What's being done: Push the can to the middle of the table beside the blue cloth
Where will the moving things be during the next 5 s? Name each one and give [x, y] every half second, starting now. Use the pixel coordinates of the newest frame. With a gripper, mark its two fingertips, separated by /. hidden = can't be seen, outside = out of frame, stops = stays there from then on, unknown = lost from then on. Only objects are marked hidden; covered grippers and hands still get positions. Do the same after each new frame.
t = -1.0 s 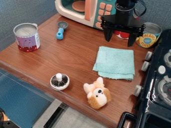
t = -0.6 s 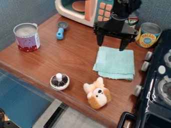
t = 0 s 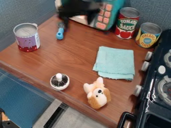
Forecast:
purple cherry can: [27, 37] [27, 37] [27, 37] [27, 37] [31, 37] [42, 36] [64, 40] [86, 46] [92, 46] stops
light blue folded cloth: [115, 63] [115, 63] [115, 63] [115, 63] [115, 63] [115, 63] [115, 63] [115, 63] [118, 64] stops
black robot gripper: [66, 29]/[89, 24] [31, 19]/[48, 10] [4, 17]/[15, 6] [1, 30]/[10, 20] [12, 37]/[20, 26] [27, 39]/[35, 28] [50, 43]/[59, 31] [71, 45]/[80, 34] [75, 41]/[84, 32] [71, 29]/[81, 20] [70, 27]/[80, 18]

